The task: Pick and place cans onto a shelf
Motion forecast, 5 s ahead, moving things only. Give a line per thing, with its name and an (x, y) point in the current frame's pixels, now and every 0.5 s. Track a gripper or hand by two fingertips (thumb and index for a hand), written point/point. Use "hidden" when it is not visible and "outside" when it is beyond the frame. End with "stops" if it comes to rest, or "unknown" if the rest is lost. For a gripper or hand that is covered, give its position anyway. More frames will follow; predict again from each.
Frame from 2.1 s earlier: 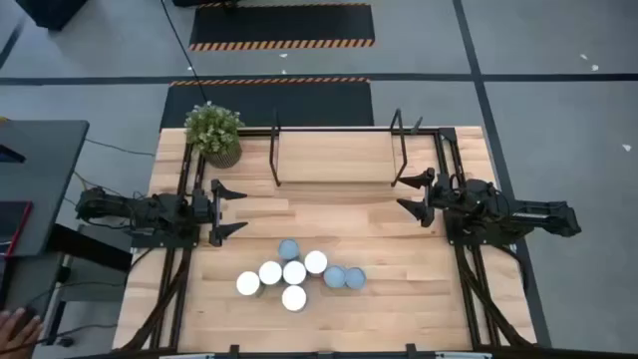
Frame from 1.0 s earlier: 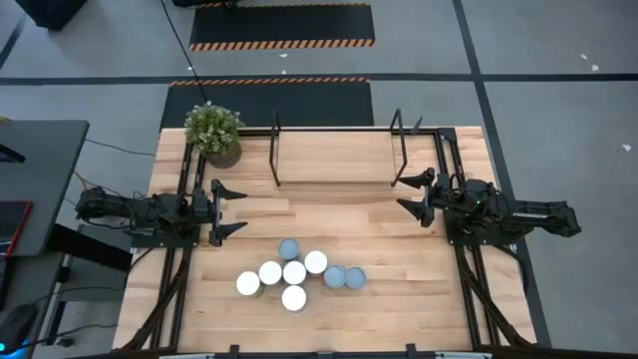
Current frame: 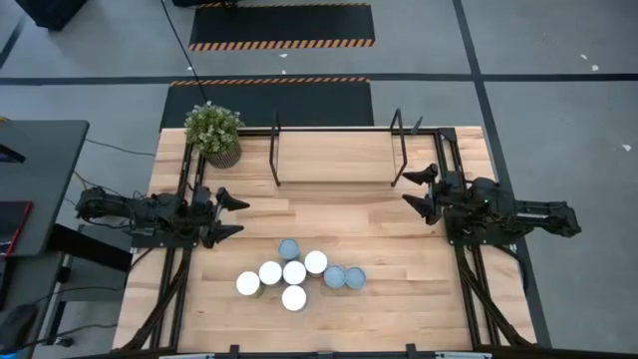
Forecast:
robot's left gripper: (250, 206)/(244, 227) (249, 204)/(245, 225) (249, 203)/(245, 225) (244, 192)/(241, 215) (242, 190)/(239, 214) (243, 191)/(241, 215) (244, 192)/(241, 215) (243, 185)/(244, 207) (240, 182)/(242, 204) (239, 179)/(243, 201) (236, 174)/(241, 195)
robot's right gripper: (402, 195)/(402, 174) (420, 213)/(406, 191) (416, 212)/(405, 189) (394, 207)/(390, 184) (369, 204)/(370, 180) (342, 217)/(341, 192) (324, 239)/(319, 213) (319, 264)/(311, 236) (314, 264)/(306, 235) (316, 269)/(308, 241) (333, 275)/(325, 247)

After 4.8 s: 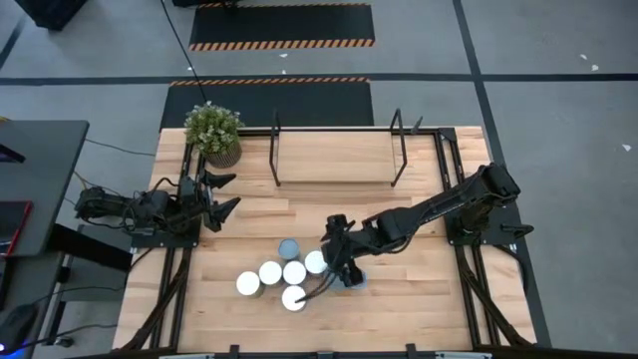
robot's left gripper: (237, 176)/(241, 198) (242, 182)/(246, 204) (251, 187)/(254, 211) (251, 182)/(258, 206) (246, 217)/(246, 243) (235, 248)/(238, 276) (223, 271)/(227, 299) (233, 274)/(238, 301) (246, 273)/(254, 299) (245, 276)/(251, 297) (244, 233)/(250, 255)
robot's right gripper: (330, 271)/(323, 243) (328, 277)/(318, 249) (313, 261)/(304, 234) (323, 249)/(316, 222) (317, 233)/(313, 206) (327, 222)/(327, 195) (328, 227)/(329, 201) (326, 236)/(324, 209) (327, 236)/(325, 209) (327, 236)/(325, 209) (337, 238)/(333, 212)

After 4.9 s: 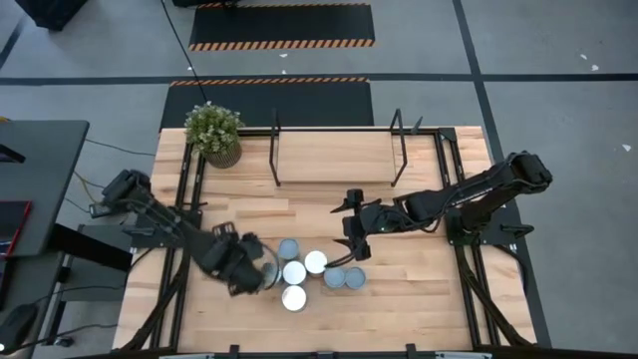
robot's left gripper: (237, 244)/(244, 266) (275, 199)/(282, 219) (304, 166)/(312, 184) (301, 144)/(310, 160) (298, 141)/(308, 160) (306, 131)/(314, 153) (304, 128)/(311, 149) (302, 134)/(306, 154) (302, 134)/(300, 156) (299, 131)/(300, 153) (297, 136)/(299, 158)
robot's right gripper: (334, 239)/(331, 212) (347, 230)/(347, 203) (349, 229)/(349, 202) (352, 229)/(351, 203) (352, 229)/(351, 203) (351, 230)/(351, 203) (350, 233)/(349, 206) stops

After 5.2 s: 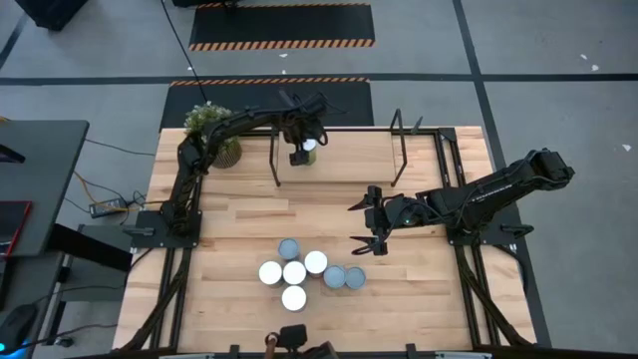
robot's left gripper: (298, 138)/(302, 159) (298, 147)/(311, 165) (300, 147)/(313, 166) (305, 139)/(317, 161) (307, 163)/(313, 188) (301, 179)/(308, 205) (306, 201)/(309, 231) (299, 215)/(299, 244) (281, 210)/(279, 241) (268, 205)/(267, 234) (268, 202)/(268, 232)
robot's right gripper: (350, 237)/(348, 211) (351, 237)/(349, 211) (351, 232)/(350, 206) (343, 215)/(343, 190) (336, 201)/(339, 177) (327, 191)/(330, 168) (329, 187)/(334, 163) (325, 186)/(331, 163) (327, 187)/(334, 165) (320, 182)/(326, 159) (312, 157)/(317, 134)

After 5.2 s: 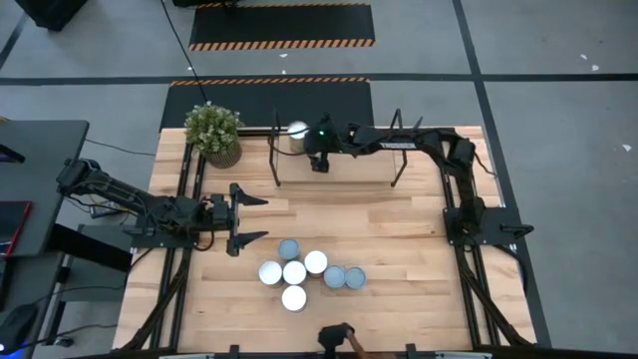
hand on the right: (341, 357)/(349, 333) (349, 348)/(356, 321) (363, 336)/(367, 307) (357, 327)/(361, 299) (348, 327)/(352, 300) (346, 321)/(350, 294) (342, 324)/(346, 297) (333, 336)/(338, 308) (325, 347)/(329, 319) (319, 348)/(324, 319) (319, 347)/(324, 318)
robot's right gripper: (308, 156)/(311, 133) (316, 149)/(320, 126) (320, 139)/(325, 119) (312, 125)/(318, 105) (310, 138)/(314, 118) (305, 122)/(310, 100) (307, 127)/(312, 106) (304, 145)/(308, 123) (288, 135)/(293, 111) (286, 137)/(290, 114) (286, 141)/(290, 119)

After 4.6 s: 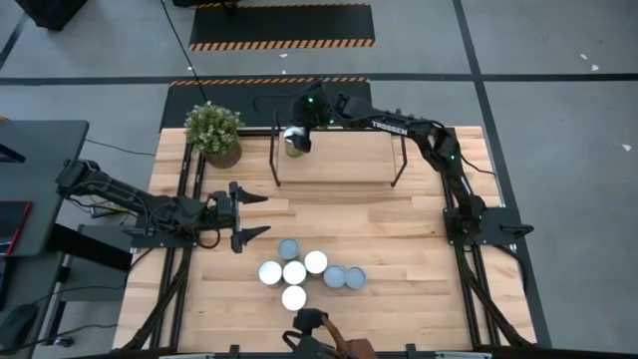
green can with silver lid: (294, 141) (294, 141) (294, 142) (298, 145) (297, 152) (292, 159) stops
hand on the right: (318, 346)/(323, 317) (319, 347)/(324, 318) (320, 348)/(326, 320) (326, 346)/(332, 321) (327, 349)/(327, 327) (324, 355)/(317, 333) (325, 355)/(324, 333) (325, 357)/(332, 344) outside outside outside
robot's right gripper: (285, 138)/(289, 116) (285, 141)/(290, 120) (289, 146)/(294, 126) (296, 145)/(295, 128) (298, 161)/(293, 144) (298, 168)/(291, 146) (301, 160)/(297, 137) (305, 159)/(304, 135) (305, 168)/(304, 145) (302, 167)/(302, 146) (286, 170)/(286, 149)

